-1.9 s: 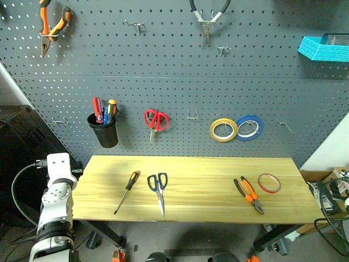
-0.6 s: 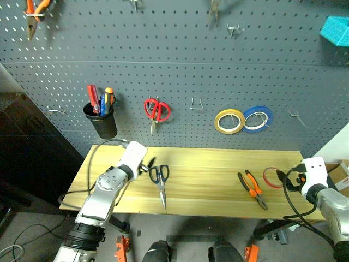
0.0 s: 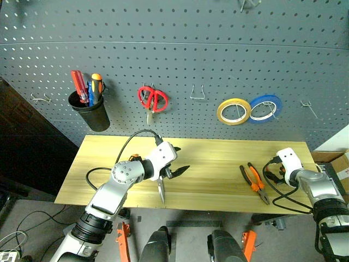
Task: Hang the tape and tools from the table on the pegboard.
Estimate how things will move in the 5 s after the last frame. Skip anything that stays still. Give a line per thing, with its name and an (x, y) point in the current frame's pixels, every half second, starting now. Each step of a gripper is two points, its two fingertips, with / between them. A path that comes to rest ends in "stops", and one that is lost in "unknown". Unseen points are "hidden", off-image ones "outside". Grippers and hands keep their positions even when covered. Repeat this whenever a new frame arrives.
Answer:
red tape roll: (277, 171) (291, 161) (306, 151) (306, 136) (304, 115) (297, 110) (297, 110) (295, 110) (292, 107) (292, 108) (293, 111)
orange and black pliers: (255, 182) (253, 181) (252, 181) (251, 179) (251, 179) (251, 178) (251, 178) (251, 177) (244, 165) (211, 118) (174, 52)
black and orange screwdriver: (127, 174) hidden hidden hidden hidden hidden hidden hidden (120, 175) (122, 173) (123, 171)
left gripper: (181, 148)/(190, 166) (190, 148)/(198, 167) (199, 148)/(207, 168) (208, 144)/(216, 165) (214, 135)/(224, 155) (190, 144)/(197, 164) (185, 156)/(189, 175) (185, 159)/(189, 179) (177, 157)/(183, 175) (139, 137)/(152, 150) (132, 125)/(148, 137)
right gripper: (265, 172)/(278, 166) (278, 163)/(288, 158) (292, 154)/(297, 151) (289, 141)/(293, 140) (288, 119)/(292, 118) (265, 156)/(283, 152) (245, 178)/(264, 173) (247, 181)/(256, 178) (238, 166)/(248, 162) (202, 121)/(218, 115) (163, 60)/(185, 55)

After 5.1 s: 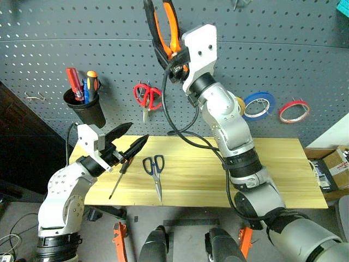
orange and black pliers: (167, 38) (177, 61) (185, 73) (191, 77) (193, 78) (195, 78) stops
blue-handled scissors: (155, 174) (155, 173) (155, 173) (156, 172) (156, 172) (156, 172) (156, 169) (156, 161) (156, 153) (159, 128) (152, 114)
left gripper: (133, 123)/(149, 135) (142, 112)/(159, 124) (143, 110)/(160, 120) (142, 118)/(159, 126) (145, 142)/(161, 147) (148, 167)/(163, 168) (150, 175)/(163, 176) (152, 169)/(160, 170) (154, 162)/(158, 164) (156, 140)/(159, 142) (152, 126)/(155, 129)
right gripper: (155, 47)/(179, 43) (169, 69)/(188, 61) (177, 78)/(195, 72) (182, 94)/(201, 91) (190, 120)/(197, 127) (198, 146)/(193, 163) (206, 153)/(194, 175) (210, 145)/(197, 167) (214, 137)/(201, 160) (218, 130)/(204, 153) (224, 121)/(209, 141)

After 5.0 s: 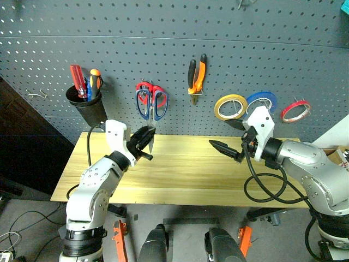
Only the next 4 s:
red tape roll: (296, 111) (294, 110) (295, 111) (296, 110) (291, 107) (293, 108) (303, 113) (300, 111) (297, 110)
orange and black pliers: (196, 78) (195, 78) (195, 78) (194, 77) (188, 76) (191, 75) (203, 76) (198, 75) (196, 76)
blue-handled scissors: (152, 114) (151, 112) (152, 107) (150, 105) (143, 105) (146, 103) (154, 102) (149, 102) (147, 103)
black and orange screwdriver: hidden hidden (124, 169) (123, 169) (118, 171) (109, 157) (82, 69) (74, 60) (77, 84)
left gripper: (152, 126)/(155, 129) (148, 122)/(157, 124) (115, 153)/(132, 155) (108, 166)/(125, 169) (118, 165)/(126, 167) (108, 152)/(114, 154) (78, 68)/(85, 69) (72, 58)/(80, 58) (44, 57)/(76, 54)
right gripper: (224, 121)/(209, 141) (222, 118)/(207, 138) (208, 139)/(192, 154) (197, 144)/(180, 159) (191, 142)/(174, 159) (185, 125)/(169, 150) (185, 99)/(168, 125) (187, 96)/(168, 119) (189, 96)/(172, 120)

